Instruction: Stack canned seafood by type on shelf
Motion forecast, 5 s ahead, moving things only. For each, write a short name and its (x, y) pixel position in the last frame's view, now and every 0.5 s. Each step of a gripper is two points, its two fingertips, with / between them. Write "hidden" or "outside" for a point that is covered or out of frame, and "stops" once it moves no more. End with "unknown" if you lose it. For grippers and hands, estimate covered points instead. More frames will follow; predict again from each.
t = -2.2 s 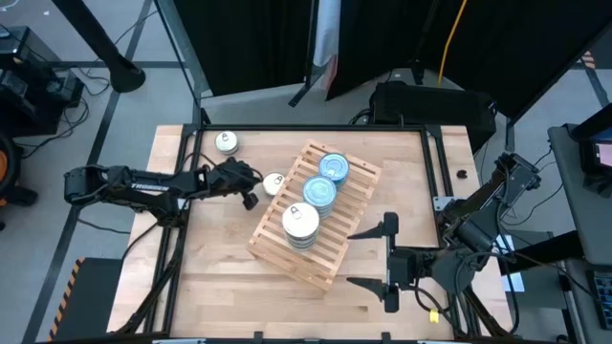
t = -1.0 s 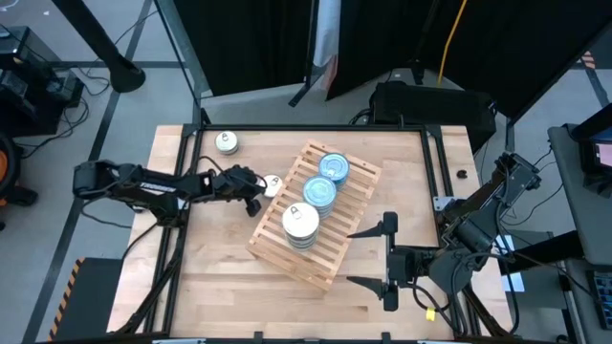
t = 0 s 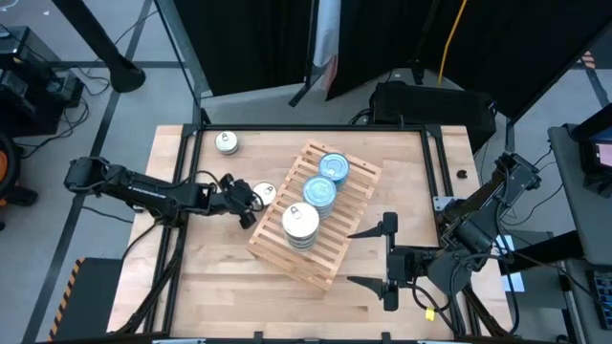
silver-lidded can with blue and pink label: (264, 194) (264, 194) (260, 195) (253, 198) (250, 200) (252, 202) (254, 207) stops
robot's left gripper: (256, 198)/(256, 198) (253, 197)/(253, 197) (248, 198)/(248, 198) (239, 209)/(239, 209) (235, 203)/(236, 208) (236, 187)/(240, 205) (245, 182)/(242, 200) (250, 187)/(243, 204) (253, 186)/(243, 206) (257, 192)/(245, 211) (257, 198)/(245, 215)

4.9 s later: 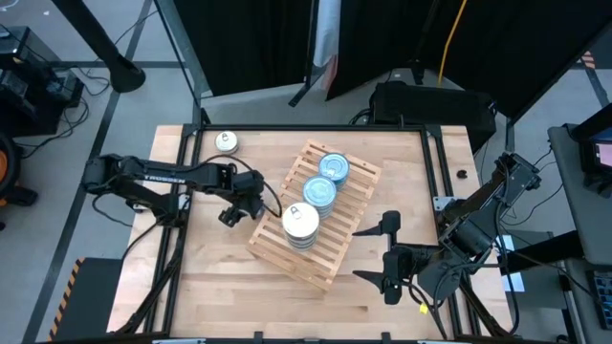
silver-lidded can with blue and pink label: (255, 208) hidden hidden (240, 184) (275, 187) (301, 213) (295, 221) (296, 220) (299, 218) stops
robot's left gripper: (258, 196)/(246, 214) (254, 204)/(246, 215) (242, 206)/(236, 216) (244, 191)/(237, 205) (285, 170)/(280, 186) (305, 206)/(300, 216) (301, 215)/(296, 226) (303, 207)/(300, 219) (305, 199)/(302, 218) (304, 187)/(300, 212) (234, 131)/(244, 148)
robot's right gripper: (353, 270)/(352, 235) (353, 270)/(352, 235) (349, 262)/(349, 227) (350, 262)/(350, 227) (350, 261)/(351, 226) (355, 256)/(357, 223) stops

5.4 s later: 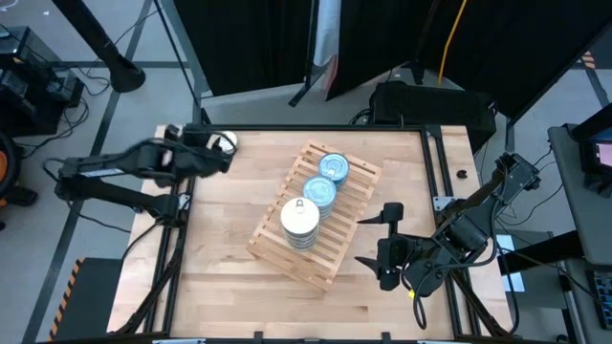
robot's left gripper: (209, 129)/(221, 136) (218, 146)/(225, 149) (222, 147)/(223, 147) (227, 149)/(227, 150) (225, 148)/(226, 149) (227, 149)/(227, 149) (230, 157)/(231, 157) (230, 168)/(230, 169) (226, 162)/(227, 163) (234, 148)/(232, 165) (236, 148)/(230, 166)

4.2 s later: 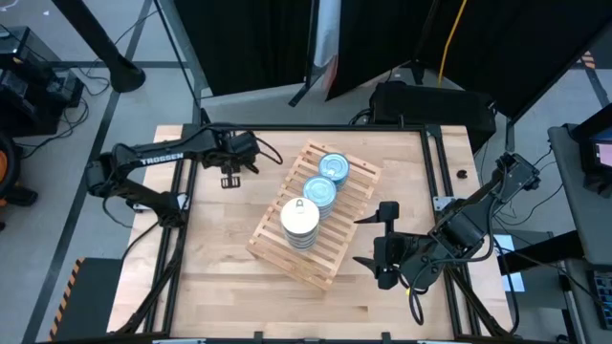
silver-lidded can with blue and pink label: (300, 217) (300, 217) (300, 217) (300, 217) (300, 217) (300, 217) (300, 217) (281, 208) stops
silver-lidded can with blue and pink label: hidden hidden hidden hidden hidden (233, 162) (218, 163) (223, 197) (220, 208) (225, 236) (235, 273)
stack of silver cans: (301, 227) (301, 227) (301, 227) (301, 227) (301, 227) (301, 227) (301, 227) (285, 221) stops
robot's left gripper: (233, 155)/(234, 161) (237, 148)/(232, 166) (236, 143)/(232, 160) (235, 150)/(230, 166) (235, 154)/(234, 164) (232, 156)/(234, 168) (222, 152)/(217, 166) (226, 189)/(215, 199) (228, 192)/(216, 202) (226, 217)/(212, 227) (241, 262)/(233, 269)
robot's right gripper: (353, 256)/(354, 222) (356, 254)/(357, 221) (356, 254)/(357, 221) (356, 254)/(357, 221) (357, 253)/(358, 220) (344, 257)/(341, 228) (297, 243)/(297, 250) (262, 244)/(262, 268) (278, 265)/(280, 284) (298, 259)/(314, 253) (268, 282)/(272, 307)

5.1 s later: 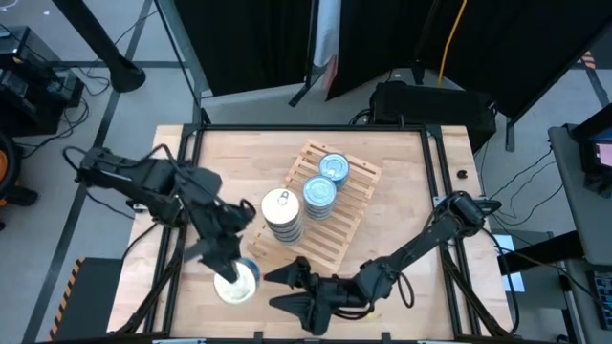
silver-lidded can with blue and pink label: (237, 281) (247, 285) (254, 282) (257, 276) (258, 270) (284, 256) (309, 241) (343, 227) (363, 226) stops
robot's left gripper: (243, 270)/(235, 278) (250, 279)/(243, 286) (258, 273)/(254, 280) (259, 272)/(255, 280) (264, 261)/(258, 271) (241, 242)/(225, 256) (242, 206)/(240, 229) (255, 218)/(255, 239) (271, 211)/(272, 230) (277, 216)/(277, 235) (282, 222)/(281, 240)
robot's right gripper: (265, 277)/(269, 301) (259, 280)/(262, 302) (256, 273)/(258, 294) (256, 273)/(258, 292) (259, 270)/(259, 279) (271, 274)/(273, 283) (299, 243)/(305, 249) (339, 219)/(353, 218) (357, 220)/(373, 217) stops

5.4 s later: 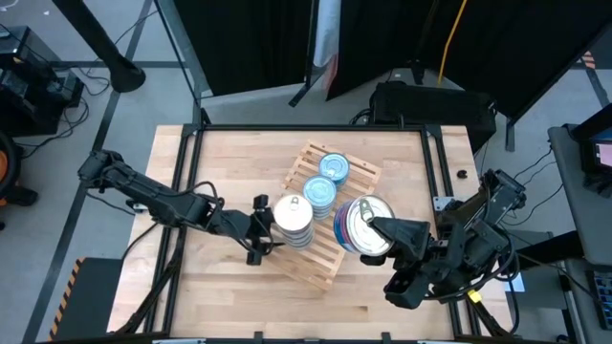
silver-lidded can with blue and pink label: (365, 226) (330, 218) (302, 211) (300, 204) (304, 204) (302, 214) (300, 216) (299, 211) stops
robot's left gripper: (287, 224)/(285, 243) (290, 226)/(287, 245) (279, 218)/(277, 237) (267, 207)/(266, 228) (262, 193)/(261, 215) (262, 193)/(262, 215) (261, 193)/(260, 216) (269, 207)/(266, 233) (284, 194)/(285, 220) (287, 186)/(288, 211) (287, 189)/(288, 214)
robot's right gripper: (358, 220)/(374, 218) (329, 214)/(339, 211) (304, 208)/(306, 204) (302, 203)/(303, 196) (307, 205)/(307, 198) (307, 213)/(305, 205) (305, 216)/(303, 205) (304, 210)/(302, 200) stops

